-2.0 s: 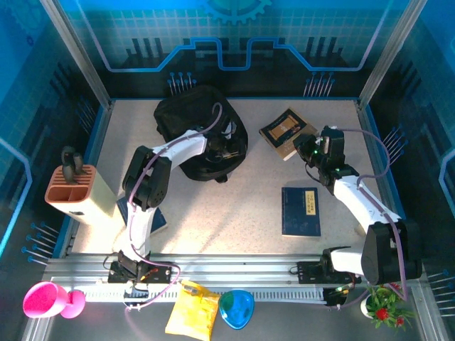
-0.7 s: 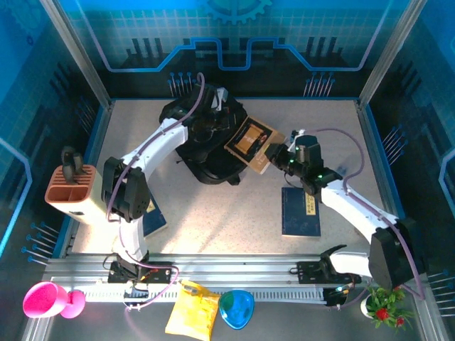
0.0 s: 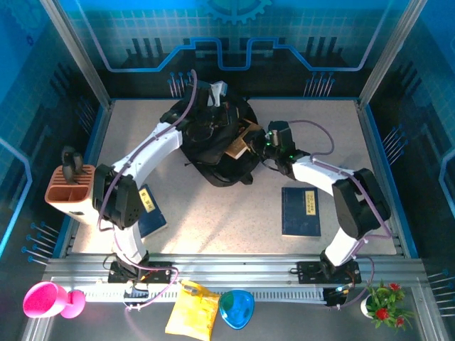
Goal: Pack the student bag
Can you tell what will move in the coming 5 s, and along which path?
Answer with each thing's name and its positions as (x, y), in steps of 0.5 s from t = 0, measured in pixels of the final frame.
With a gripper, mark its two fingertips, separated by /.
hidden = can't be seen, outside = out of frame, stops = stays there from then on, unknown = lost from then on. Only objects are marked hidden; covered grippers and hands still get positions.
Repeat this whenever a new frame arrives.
brown book: (234, 136) (229, 136) (224, 137) (220, 138) hidden hidden hidden hidden hidden hidden hidden
blue book with yellow label: (301, 212) (301, 212) (301, 212) (301, 212) (301, 212) (301, 212) (291, 195) (286, 185) (286, 183) stops
robot's left gripper: (237, 114)/(238, 114) (239, 113)/(240, 113) (231, 114)/(232, 114) (228, 130)/(238, 127) (212, 151)/(226, 145) (198, 141)/(212, 136) (216, 142)/(234, 137) (249, 172)/(270, 168) (264, 181)/(280, 178) (266, 182)/(276, 180) (270, 181)/(278, 178)
robot's right gripper: (243, 138)/(245, 140) (230, 132)/(231, 134) (232, 138)/(240, 148) (270, 142)/(282, 154) (286, 163)/(300, 175) (284, 178)/(298, 189) (276, 170)/(287, 181) (284, 158)/(297, 165) (298, 181)/(306, 184) (298, 184)/(303, 186) (299, 184)/(303, 186)

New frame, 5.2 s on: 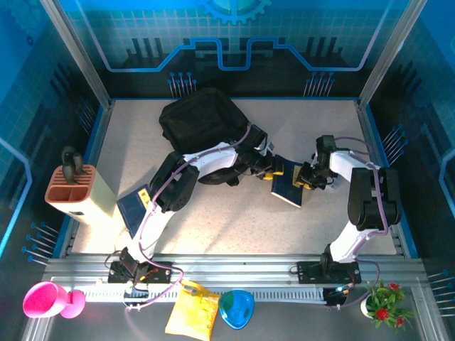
blue book with yellow label: (289, 181) (288, 177) (263, 156) (228, 125) (220, 115) (229, 116) (275, 120) (286, 125) (289, 131) (292, 136) (294, 136)
robot's left gripper: (276, 177)/(282, 174) (278, 175)/(281, 174) (264, 151)/(265, 151) (219, 132)/(219, 131) (215, 122)/(215, 120) (214, 126)/(216, 118) (224, 144)/(234, 136) (247, 156)/(258, 157) (244, 156)/(252, 158) (247, 156)/(252, 157) (244, 152)/(244, 152)
robot's right gripper: (299, 183)/(303, 185) (296, 181)/(300, 184) (288, 157)/(296, 169) (257, 137)/(262, 155) (231, 122)/(232, 137) (233, 127)/(233, 128) (282, 126)/(282, 127) (297, 140)/(298, 142) (297, 144)/(298, 146) stops

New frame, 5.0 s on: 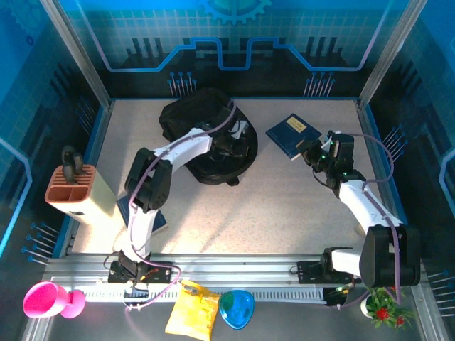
blue book with yellow label: (294, 136) (271, 144) (239, 148) (224, 139) (213, 138) (211, 140) (210, 142) (208, 140) hidden hidden hidden
robot's left gripper: (244, 153)/(244, 153) (232, 127)/(232, 127) (233, 125)/(234, 125) (233, 124)/(234, 124) (233, 123)/(233, 123) (231, 122)/(231, 122) (233, 122)/(233, 121) (232, 121)/(232, 121) (226, 128)/(233, 126) (193, 165)/(210, 158) (151, 207)/(173, 193)
robot's right gripper: (299, 145)/(300, 147) (280, 153)/(280, 154) (250, 156)/(251, 157) (236, 145)/(237, 146) (224, 145)/(225, 147) (215, 145)/(221, 150) (222, 156)/(226, 159) (219, 152)/(221, 153) (249, 138)/(258, 144) (256, 140)/(276, 147) (248, 140)/(268, 146)

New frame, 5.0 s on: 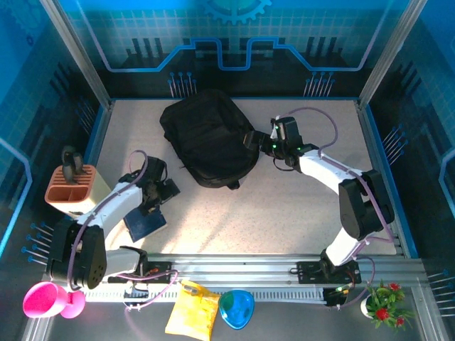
blue book with yellow label: (141, 213) (153, 209) (169, 201) (169, 201) (169, 201) (169, 201) (170, 200) (174, 196) (178, 189) (170, 177) (180, 143)
robot's left gripper: (151, 207)/(173, 193) (157, 210)/(175, 197) (178, 198)/(197, 185) (148, 208)/(165, 190) (152, 213)/(163, 201) (154, 212)/(165, 201) (155, 212)/(166, 201) (165, 206)/(173, 196) (170, 194)/(173, 188) (161, 185)/(163, 183) (169, 148)/(170, 147)
robot's right gripper: (248, 140)/(268, 146) (247, 141)/(266, 147) (244, 137)/(262, 143) (192, 160)/(208, 156) (178, 182)/(187, 178) (181, 190)/(188, 186) (182, 190)/(188, 187) (185, 187)/(189, 185) (186, 186)/(189, 185) (182, 178)/(190, 176) (224, 139)/(240, 142)

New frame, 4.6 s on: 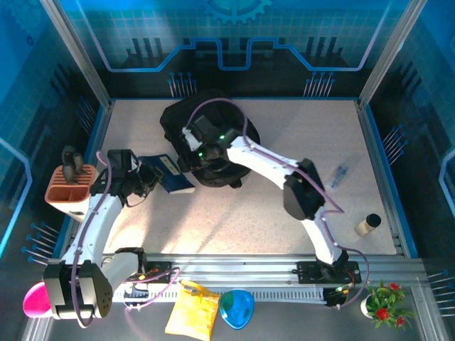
blue book with yellow label: (166, 173) (188, 132) (216, 112) (219, 108) (220, 112) (254, 112) (280, 120) (287, 125) (287, 127) (295, 131) (272, 142)
robot's left gripper: (160, 177)/(161, 176) (181, 137)/(182, 135) (213, 118)/(214, 116) (215, 115)/(215, 113) (214, 119)/(215, 115) (213, 139)/(224, 132) (241, 156)/(253, 156) (248, 160)/(255, 161) (251, 160)/(254, 160) (250, 157)/(250, 157) (242, 135)/(243, 135)
robot's right gripper: (182, 168)/(192, 165) (241, 138)/(257, 145) (241, 126)/(249, 142) (232, 123)/(235, 137) (232, 122)/(232, 124) (263, 124)/(264, 125) (293, 133)/(293, 134) (295, 137)/(296, 138) (295, 138)/(296, 139) (301, 141)/(302, 142) (282, 149)/(283, 150)

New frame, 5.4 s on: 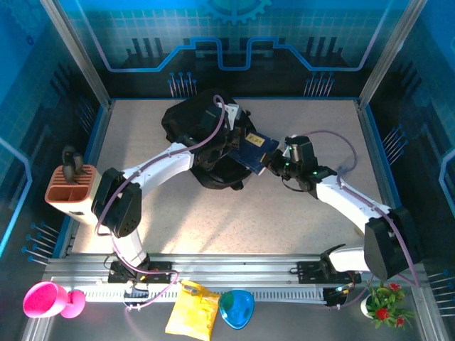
blue book with yellow label: (252, 151) (239, 147) (221, 141) (215, 143) (214, 143) hidden hidden hidden hidden hidden hidden
robot's left gripper: (243, 131)/(243, 131) (242, 126)/(242, 126) (242, 126)/(242, 126) (238, 127)/(238, 127) (236, 126)/(237, 126) (236, 126)/(236, 126) (231, 130)/(242, 130) (185, 156)/(195, 148) (178, 162)/(182, 158) (181, 156)/(185, 152) (188, 150)/(189, 148)
robot's right gripper: (263, 160)/(265, 160) (247, 154)/(248, 155) (231, 147)/(232, 148) (226, 151)/(230, 156) (226, 154)/(228, 155) (224, 150)/(228, 154) (268, 138)/(278, 149) (273, 144)/(288, 156) (266, 149)/(279, 160) (261, 151)/(272, 161) (258, 160)/(266, 168)

